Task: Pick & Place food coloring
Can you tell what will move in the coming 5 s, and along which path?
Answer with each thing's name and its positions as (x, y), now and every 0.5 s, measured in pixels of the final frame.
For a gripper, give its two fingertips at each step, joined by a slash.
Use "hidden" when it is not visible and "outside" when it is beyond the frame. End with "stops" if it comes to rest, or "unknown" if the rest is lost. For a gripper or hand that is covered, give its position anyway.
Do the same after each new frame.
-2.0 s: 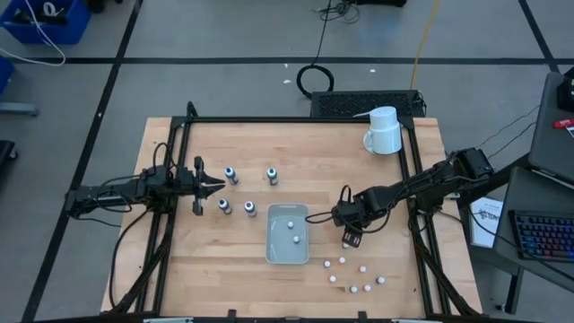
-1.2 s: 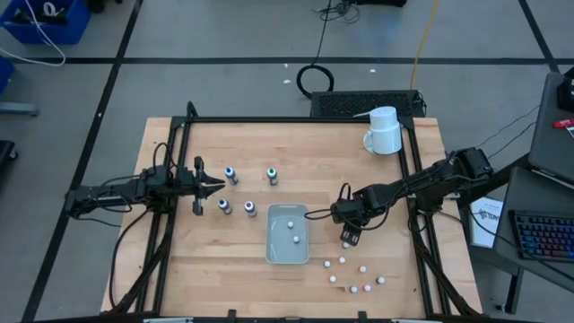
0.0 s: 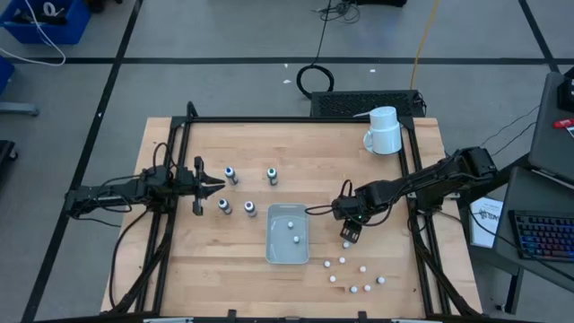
robot's right gripper: (348, 227)/(352, 220) (348, 228)/(352, 221) (348, 229)/(351, 221) (348, 229)/(351, 221) (349, 227)/(351, 224) (342, 222)/(343, 219) (313, 215)/(314, 212) (295, 224)/(294, 221) (296, 227)/(295, 224) stops

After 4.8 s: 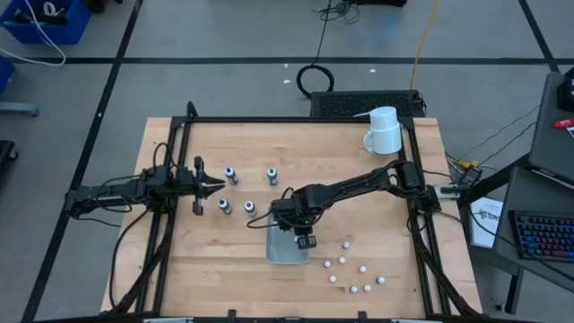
robot's right gripper: (299, 230)/(299, 227) (299, 232)/(298, 226) (298, 232)/(297, 225) (316, 235)/(317, 227) (335, 244)/(338, 236) (351, 247)/(355, 239) (383, 276)/(391, 272) (382, 278)/(390, 275) (380, 283)/(387, 280) stops

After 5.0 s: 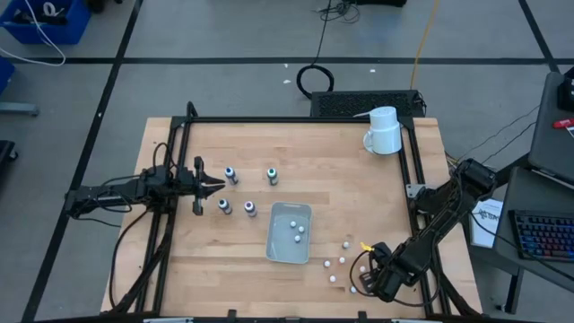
robot's right gripper: (379, 282)/(387, 279) (378, 282)/(386, 279) (376, 284)/(384, 280) (379, 285)/(386, 282) (375, 283)/(382, 279) (377, 283)/(384, 280) (379, 284)/(384, 282) (380, 281)/(383, 280) (384, 270)/(386, 268) (354, 229)/(356, 227) (304, 199)/(304, 196)

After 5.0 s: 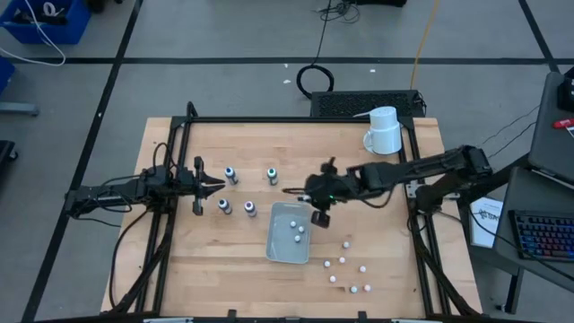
robot's right gripper: (304, 199)/(304, 196) (287, 194)/(287, 191) (296, 207)/(296, 203) (308, 218)/(308, 216) stops

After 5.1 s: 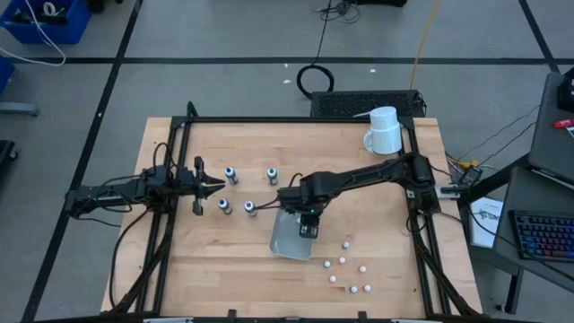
robot's right gripper: (308, 220)/(309, 215) (340, 221)/(344, 216) (348, 247)/(352, 242) (362, 282)/(367, 278) (384, 296)/(390, 294) (371, 282)/(377, 280) (366, 287)/(371, 285) stops

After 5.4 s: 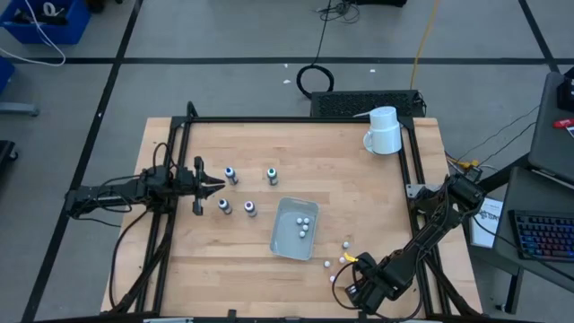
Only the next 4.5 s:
robot's right gripper: (366, 290)/(370, 287) (366, 291)/(369, 289) (363, 272)/(365, 271) (322, 225)/(323, 223) (299, 197)/(300, 194) (287, 197)/(287, 194) (291, 209)/(291, 206) (290, 211)/(290, 208) (294, 213)/(294, 211) (291, 219)/(291, 212)

